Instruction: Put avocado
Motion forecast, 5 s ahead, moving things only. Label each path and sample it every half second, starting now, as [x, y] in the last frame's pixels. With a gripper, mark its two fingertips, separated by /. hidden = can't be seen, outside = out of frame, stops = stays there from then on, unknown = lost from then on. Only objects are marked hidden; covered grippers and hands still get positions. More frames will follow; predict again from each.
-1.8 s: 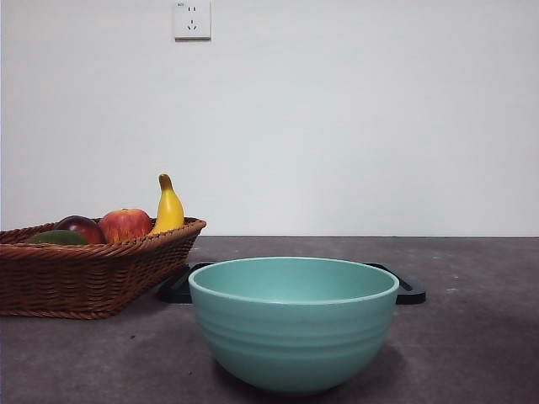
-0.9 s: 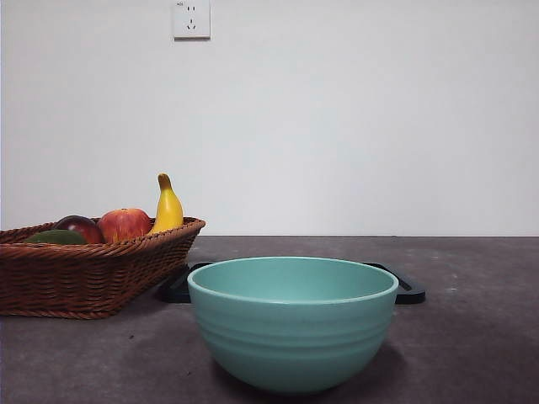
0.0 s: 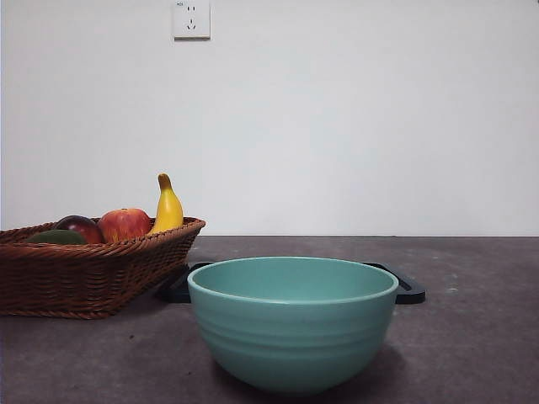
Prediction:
green avocado: [56, 250] [56, 250] [56, 250] [56, 250] [56, 250] [55, 250] [48, 250] [44, 240] [106, 123] [186, 119] [265, 201]
left gripper: outside outside outside [39, 104]/[2, 112] [73, 190]/[11, 195] [85, 249]/[24, 249] [77, 265]/[25, 264] [75, 251]/[21, 252] [141, 122]/[89, 129] [228, 115]/[172, 123] [313, 202]/[251, 205]

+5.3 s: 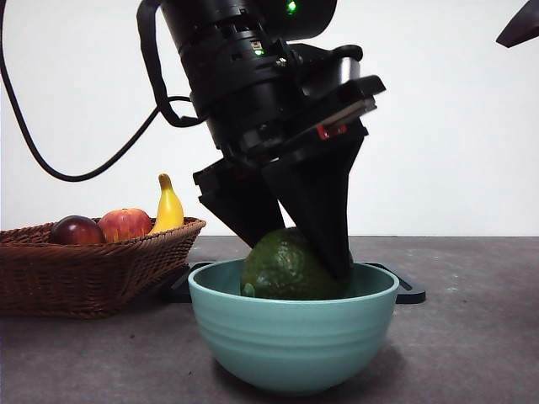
green avocado: [296, 273] [302, 312] [302, 312] [302, 312] [302, 312] [303, 311] [288, 279] [264, 232] [280, 235] [289, 252] [289, 252]
teal bowl: [293, 324] [293, 324] [293, 324] [293, 324] [293, 324] [294, 323] [279, 290] [257, 238] [277, 239] [286, 257] [286, 257]
left gripper: [344, 280]/[281, 274] [345, 307]/[280, 301] [280, 118]/[228, 134] [142, 12]/[102, 50] [80, 20]/[48, 91] [84, 0]/[56, 79] stops
right gripper: [461, 0]/[499, 43] [461, 0]/[499, 43] [452, 3]/[492, 57] [407, 59]/[453, 120] [345, 178]/[390, 209] [311, 266]/[342, 270] [310, 251]/[317, 253] [298, 208]/[304, 209] [306, 218]/[319, 219] [311, 207]/[338, 210] [350, 80]/[383, 94]

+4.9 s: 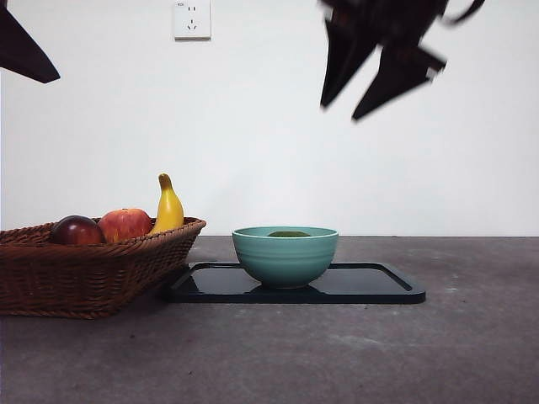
left gripper: [84, 0]/[57, 79] [92, 0]/[66, 75] [86, 1]/[67, 65] [79, 30]/[75, 39] [79, 30]/[75, 39] outside outside outside outside outside outside
right gripper: [323, 107]/[355, 119] [416, 13]/[455, 32] [455, 0]/[481, 19] [474, 0]/[480, 3] [474, 0]/[480, 3] [474, 0]/[480, 3] [474, 0]/[480, 3] [474, 0]/[480, 3] [474, 0]/[480, 3] outside outside

